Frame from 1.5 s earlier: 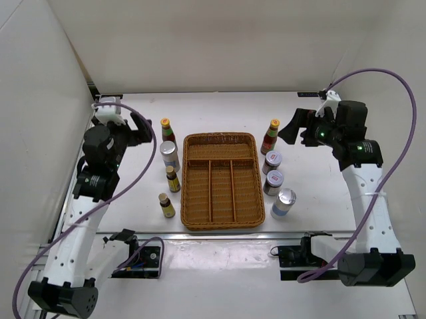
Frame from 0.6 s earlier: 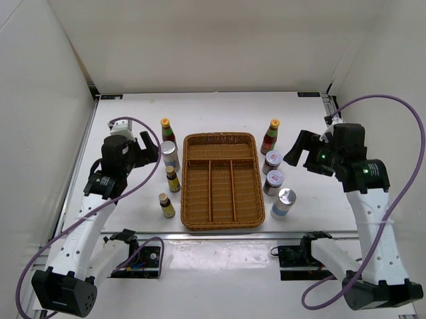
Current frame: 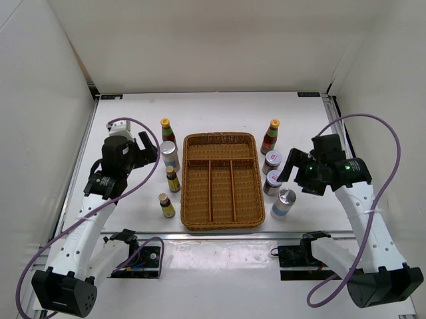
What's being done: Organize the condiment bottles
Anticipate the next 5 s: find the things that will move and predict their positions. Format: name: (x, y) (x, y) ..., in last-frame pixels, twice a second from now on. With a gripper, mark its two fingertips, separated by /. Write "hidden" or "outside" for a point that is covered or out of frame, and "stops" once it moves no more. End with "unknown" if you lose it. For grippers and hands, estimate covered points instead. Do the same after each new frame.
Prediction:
silver-lidded shaker with blue label: (284, 203) (285, 198) (286, 193) (262, 189) (252, 196) stops
silver-lidded shaker with blue label: (170, 156) (170, 156) (170, 156) (170, 156) (170, 156) (170, 156) (170, 156) (170, 156) (180, 134) (227, 136) (246, 166)
robot's left gripper: (134, 153)/(155, 148) (133, 153)/(154, 148) (132, 153)/(154, 148) (132, 153)/(154, 148) (133, 155)/(155, 149) (137, 155)/(159, 151) (156, 148)/(176, 146) (162, 150)/(177, 149) (163, 119)/(179, 119) (222, 127)/(237, 132) (240, 153)/(254, 159)
robot's right gripper: (279, 180)/(301, 189) (277, 196)/(297, 204) (281, 190)/(297, 196) (259, 181)/(275, 184) (245, 195)/(261, 194) (245, 177)/(270, 176) (254, 174)/(281, 173) (259, 176)/(286, 175) (261, 175)/(288, 175) (270, 175)/(298, 178) (280, 181)/(308, 185)

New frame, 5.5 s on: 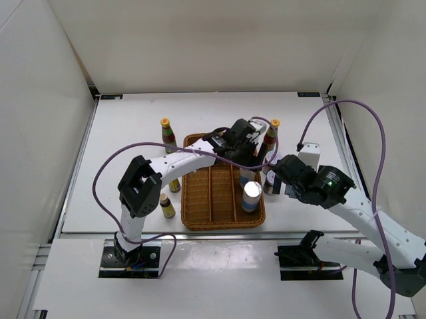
dark jar with white lid: (273, 183) (273, 183) (273, 183) (273, 183) (274, 177) (275, 177) (276, 177) (278, 176) (282, 177) (292, 159) (248, 154)
robot's left gripper: (243, 161)/(261, 169) (235, 130)/(256, 139) (142, 147)/(166, 147) (137, 154)/(161, 153) stops
robot's right gripper: (280, 185)/(308, 189) (276, 182)/(302, 186) (270, 174)/(294, 180) (266, 181)/(287, 186) (276, 177)/(279, 178) (266, 167)/(289, 173) (271, 178)/(288, 182) (271, 178)/(289, 181) (275, 178)/(290, 180) (288, 162)/(305, 165) (237, 159)/(254, 154)

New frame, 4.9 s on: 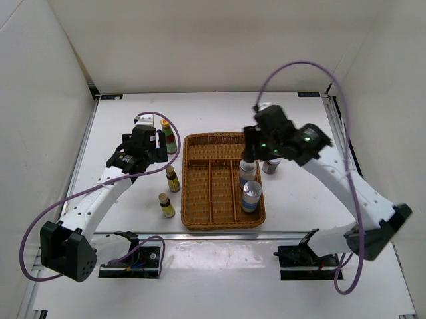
dark jar with white lid: (252, 152) (229, 162) (216, 169) (216, 170) (223, 171) (223, 176) stops
dark jar with white lid: (272, 162) (272, 162) (272, 162) hidden hidden (272, 162) (272, 162) (272, 162) (272, 162) (274, 163) (271, 140)
robot's right gripper: (246, 156)/(263, 153) (218, 170)/(233, 164) (209, 175)/(223, 170) (210, 173)/(225, 169) (217, 175)/(231, 171) (217, 180)/(232, 176) (209, 160)/(232, 155) (261, 136)/(286, 139) (265, 157)/(287, 160) (268, 159)/(283, 161) (268, 135)/(287, 134)

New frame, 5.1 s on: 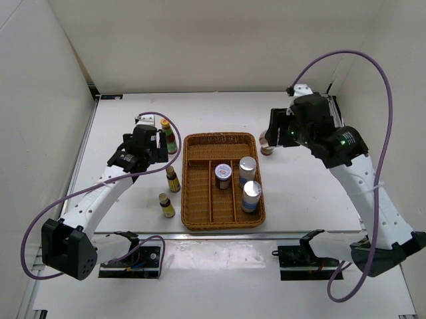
dark jar with white lid: (271, 137) (231, 186) (221, 201) stops
small yellow-label bottle: (173, 179) (173, 179) (173, 179) (173, 179) (173, 179) (173, 179) (175, 173) (190, 161) (195, 166) stops
robot's left gripper: (138, 154)/(161, 153) (138, 154)/(161, 153) (138, 154)/(161, 153) (150, 153)/(172, 154) (163, 162)/(182, 163) (165, 169)/(176, 169) (165, 157)/(173, 158) (184, 149)/(193, 150) (190, 153)/(199, 154) (179, 146)/(202, 148) (154, 174)/(177, 171)
robot's right gripper: (266, 136)/(284, 134) (220, 190)/(234, 181) (214, 200)/(228, 193) (208, 185)/(230, 176) (213, 175)/(237, 166) (215, 178)/(239, 169) (216, 178)/(240, 168) (226, 173)/(251, 166) (232, 171)/(258, 165) (233, 172)/(259, 166) (231, 175)/(256, 169)

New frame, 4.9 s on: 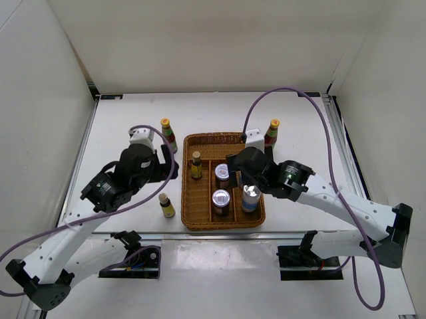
small yellow-label bottle: (166, 205) (167, 205) (170, 205) (170, 202) (184, 179) (189, 184) (193, 190) stops
red sauce bottle with yellow cap: (270, 138) (270, 138) (270, 138) (270, 138) (270, 138) hidden hidden (270, 138) (270, 138) (272, 137) (254, 118)
robot's left gripper: (154, 167)/(178, 165) (159, 197)/(180, 193) (164, 197)/(175, 195) (164, 194)/(174, 192) (176, 169)/(185, 169) (184, 179)/(193, 179) (181, 178)/(201, 177) (165, 153)/(189, 154) (133, 162)/(158, 161) (135, 159)/(158, 157) (135, 159)/(158, 157)
robot's right gripper: (232, 175)/(257, 169) (229, 173)/(254, 167) (229, 173)/(254, 167) (230, 173)/(255, 166) (233, 171)/(258, 165) (240, 171)/(266, 166) (255, 159)/(282, 157) (274, 128)/(300, 130) (266, 129)/(282, 130) (271, 129)/(279, 129) (252, 113)/(261, 112)

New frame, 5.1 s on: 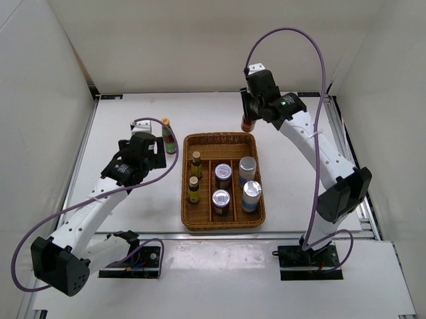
red sauce bottle with yellow cap: (250, 114) (244, 131) (239, 139) (236, 142) stops
red sauce bottle with yellow cap: (168, 136) (168, 136) (168, 136) (168, 136) (168, 136) (168, 136) (168, 136) (166, 133) (179, 132) (204, 139) (204, 142)
robot's left gripper: (135, 159)/(158, 157) (135, 159)/(158, 157) (135, 159)/(158, 157) (134, 159)/(158, 157) (138, 145)/(163, 142) (150, 121)/(171, 117) (155, 126)/(172, 124) (159, 122)/(167, 121) (177, 103)/(186, 103) (204, 119)/(212, 121) (195, 122)/(215, 126)
robot's right gripper: (248, 112)/(257, 110) (241, 126)/(249, 124) (236, 133)/(244, 132) (229, 131)/(248, 128) (234, 120)/(257, 115) (251, 127)/(277, 122) (257, 133)/(283, 129) (260, 137)/(286, 133) (264, 139)/(290, 135) (268, 140)/(295, 137) (270, 145)/(297, 142)

